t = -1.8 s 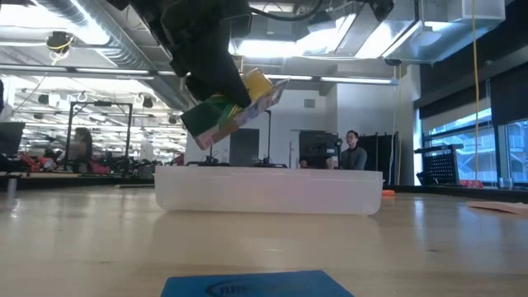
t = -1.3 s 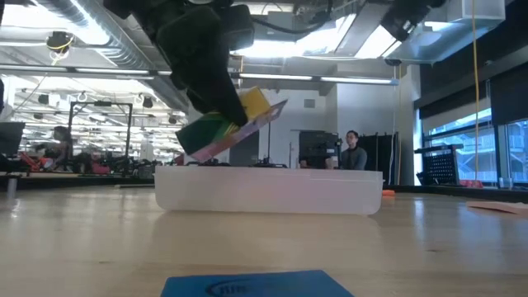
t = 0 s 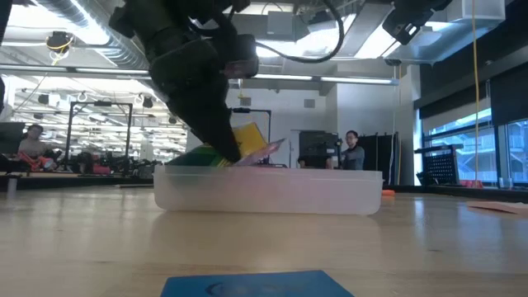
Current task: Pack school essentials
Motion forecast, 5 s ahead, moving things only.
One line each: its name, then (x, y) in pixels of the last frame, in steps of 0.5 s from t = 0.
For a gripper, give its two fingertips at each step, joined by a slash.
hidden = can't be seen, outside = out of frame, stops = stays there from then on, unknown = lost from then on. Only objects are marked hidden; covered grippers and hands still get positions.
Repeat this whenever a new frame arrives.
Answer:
green and yellow crayon pack: (224, 158) (224, 161) (230, 186) stops
robot's left gripper: (239, 166)/(238, 163) (237, 171)/(236, 168) (237, 172)/(237, 166) (241, 121)/(247, 95) (210, 57)/outside (203, 65)/outside (185, 110)/(155, 4) (175, 84)/outside (161, 58)/outside (145, 62)/outside (143, 59)/outside
robot's right gripper: (395, 18)/(393, 21) (395, 18)/(393, 20) (395, 18)/(393, 20) (394, 17)/(393, 20) (394, 17)/(392, 20) (394, 18)/(392, 20) (376, 4)/(374, 7) outside (388, 5)/(387, 5) (365, 18)/(364, 18) (369, 19)/(345, 40)

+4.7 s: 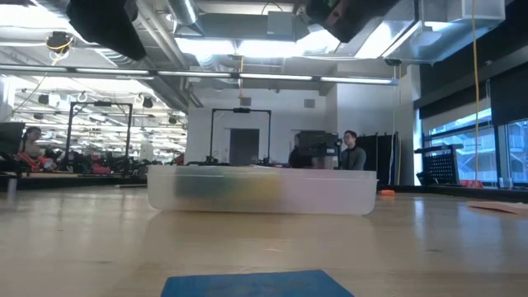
flat blue eraser: (256, 288) (256, 288) (256, 288) (256, 288) (256, 288) (256, 288) (256, 288) (254, 288) (245, 285) (235, 265) (225, 244)
robot's left gripper: (141, 58)/outside (142, 58)/outside (109, 35)/outside (103, 33)/outside (103, 33)/outside (94, 27)/outside stops
robot's right gripper: (356, 19)/(351, 24) (374, 17)/(336, 49) (323, 42)/(269, 81) (293, 175)/(241, 179) (314, 235)/(256, 213) (327, 293)/(265, 254) outside/(276, 289) outside/(285, 291) outside (314, 293)/(293, 276) (269, 231)/(258, 223)

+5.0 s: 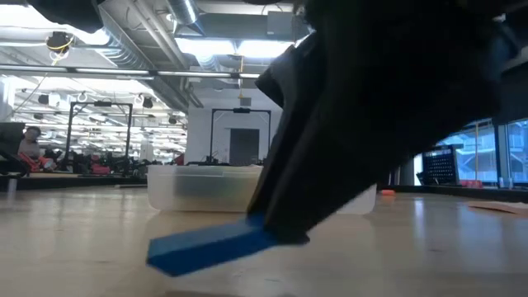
flat blue eraser: (225, 244) (172, 134) (182, 99) (200, 131) (210, 159) (206, 166) (204, 169) (203, 170) stops
robot's left gripper: (93, 29)/outside (57, 16)/outside (22, 10)/outside (88, 35)/outside (91, 42)/outside (94, 43)/outside (94, 43)/outside (94, 43)/outside (94, 43)/outside (93, 43)/outside (106, 20)/outside
robot's right gripper: (269, 231)/(258, 223) (202, 129)/(203, 131) (200, 97)/(202, 97) (221, 127)/(223, 126) (222, 147)/(223, 145) (223, 160)/(224, 159) (222, 162)/(224, 161) (221, 162)/(225, 160) (235, 100)/(239, 104) (292, 11)/(296, 25) outside

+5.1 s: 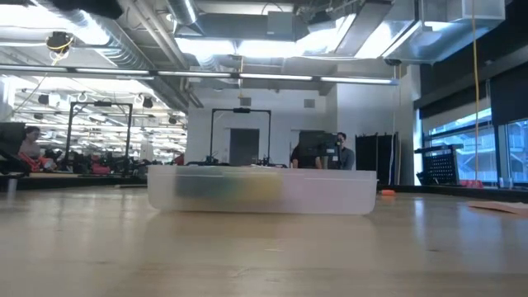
robot's left gripper: (115, 14)/outside outside outside outside outside outside outside outside outside outside outside
robot's right gripper: outside outside outside outside outside outside outside outside outside outside (360, 108)/(358, 110)

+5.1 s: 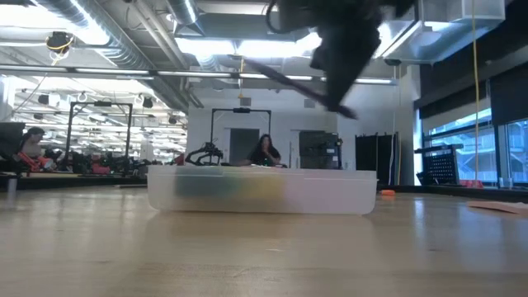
purple pen: (300, 89) (271, 118) (264, 155) hidden hidden hidden hidden hidden hidden hidden hidden
robot's left gripper: outside (192, 16)/outside (191, 16)/outside (191, 16)/outside (191, 16)/outside (192, 16)/outside (192, 14)/outside (181, 61)/(195, 30) (168, 85)/(186, 69) (167, 92)/(187, 79) (164, 96)/(187, 86)
robot's right gripper: (334, 108)/(332, 110) (300, 136)/(299, 136) (291, 173)/(290, 173) (291, 184)/(290, 184) (288, 184)/(287, 183) (289, 184)/(288, 183) (293, 155)/(292, 156) (300, 78)/(300, 80) (320, 88)/(321, 89) (324, 99)/(324, 99) (337, 129)/(337, 129)

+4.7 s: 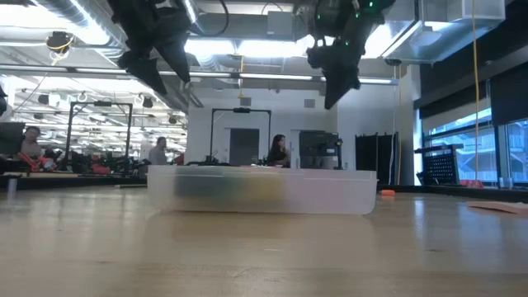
robot's right gripper: (328, 108)/(328, 108) (339, 132)/(340, 133) (353, 143)/(357, 147) (383, 175)/(386, 177) (385, 188)/(387, 189) (392, 198)/(393, 197) (392, 198)/(392, 198) (391, 198)/(391, 198) (384, 193)/(384, 193) (378, 192)/(378, 192) (359, 174)/(359, 174)

